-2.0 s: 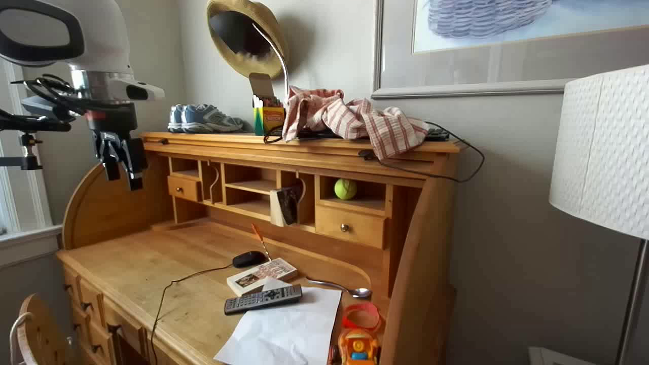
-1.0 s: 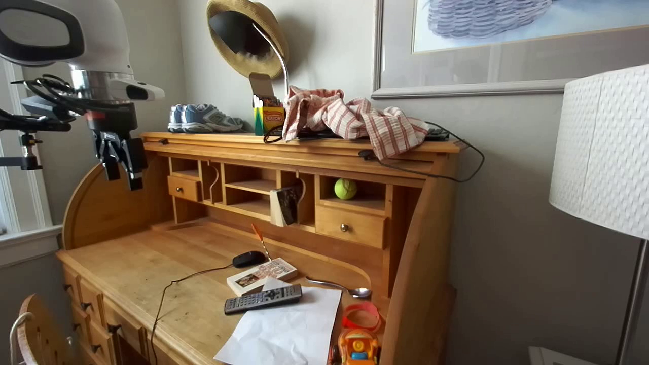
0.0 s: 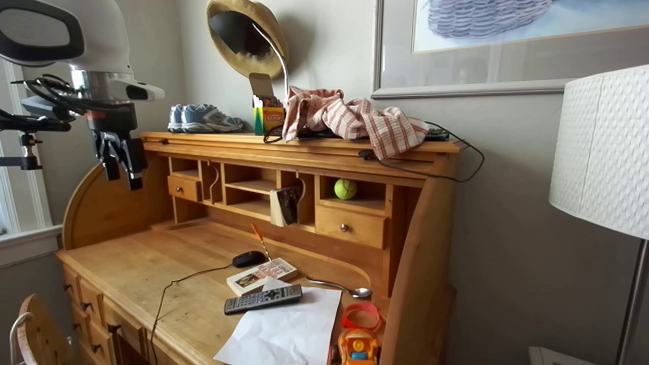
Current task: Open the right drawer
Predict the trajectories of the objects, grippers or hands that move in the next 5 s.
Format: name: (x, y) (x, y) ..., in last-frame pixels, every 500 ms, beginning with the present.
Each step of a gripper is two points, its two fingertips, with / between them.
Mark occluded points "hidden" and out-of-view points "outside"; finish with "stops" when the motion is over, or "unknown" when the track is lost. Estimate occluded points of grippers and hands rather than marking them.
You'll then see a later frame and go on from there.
gripper: (137, 189)/(115, 181) (139, 188)/(117, 180) (169, 181)/(146, 173) (220, 178)/(190, 173) (239, 180)/(208, 177) (252, 184)/(219, 184) (259, 211)/(227, 205) (286, 220)/(256, 212) (290, 208)/(261, 199) (304, 215)/(272, 209) (332, 245)/(303, 241)

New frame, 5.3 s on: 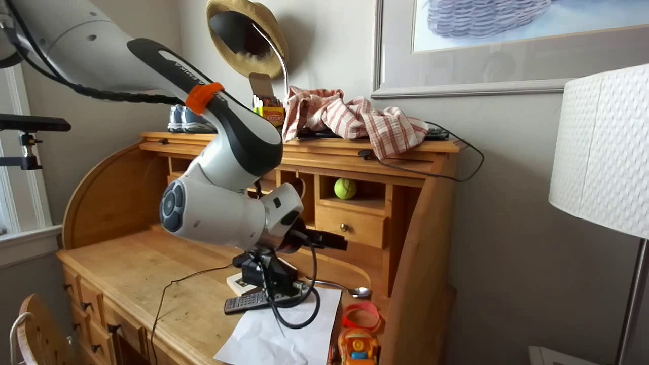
gripper: (344, 246)/(315, 243) (350, 242)/(323, 239) (357, 236)/(330, 234) (356, 239)/(328, 236) (347, 236)/(321, 233) (350, 234)/(324, 231) (352, 235)/(328, 233) (348, 236)/(340, 235) (342, 241)/(342, 241) (333, 253)/(333, 253) (356, 234)/(342, 232)

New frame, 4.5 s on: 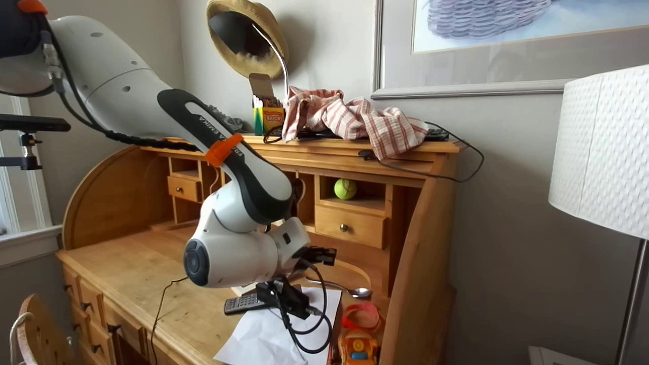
small wooden drawer with metal knob: (353, 224) (353, 224) (353, 224) (353, 224) (353, 224) (353, 224) (353, 224) (353, 224) (351, 227) (346, 231) (340, 235)
gripper: (333, 253)/(333, 253) (358, 232)/(343, 230) (369, 227)/(339, 225) (347, 240)/(320, 237) (345, 235)/(318, 233) (355, 228)/(327, 227) (351, 228)/(338, 228) (349, 229)/(341, 229) (346, 232)/(338, 231) (337, 238)/(330, 237) (330, 245)/(322, 243)

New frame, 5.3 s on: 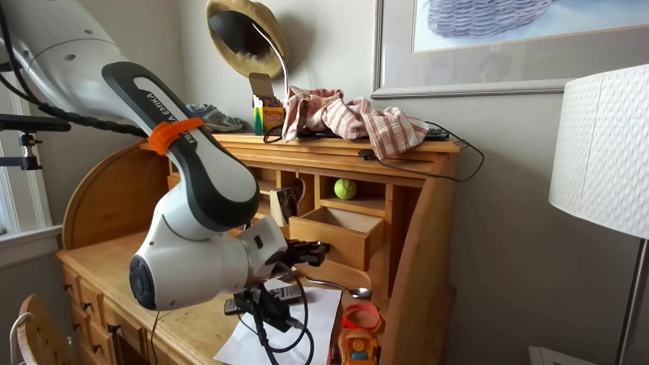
gripper: (326, 248)/(318, 246) (331, 242)/(311, 238) (324, 231)/(295, 230) (316, 204)/(289, 207) (308, 207)/(282, 208) (325, 170)/(299, 183) (316, 143)/(294, 168) (295, 164)/(275, 194) (257, 248)/(232, 271) (245, 275)/(217, 297) (243, 263)/(217, 290)

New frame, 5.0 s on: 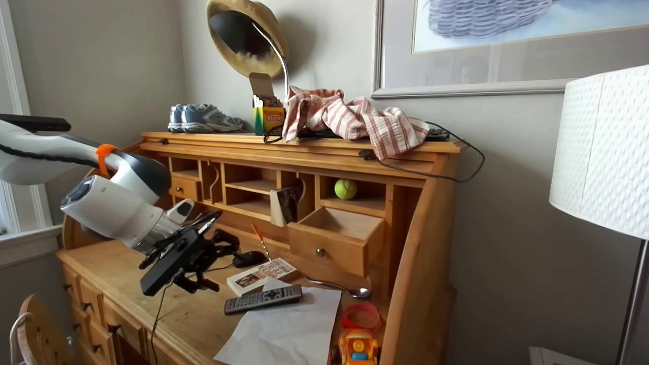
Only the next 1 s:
gripper: (243, 263)/(217, 290) (231, 253)/(206, 282) (229, 247)/(206, 276)

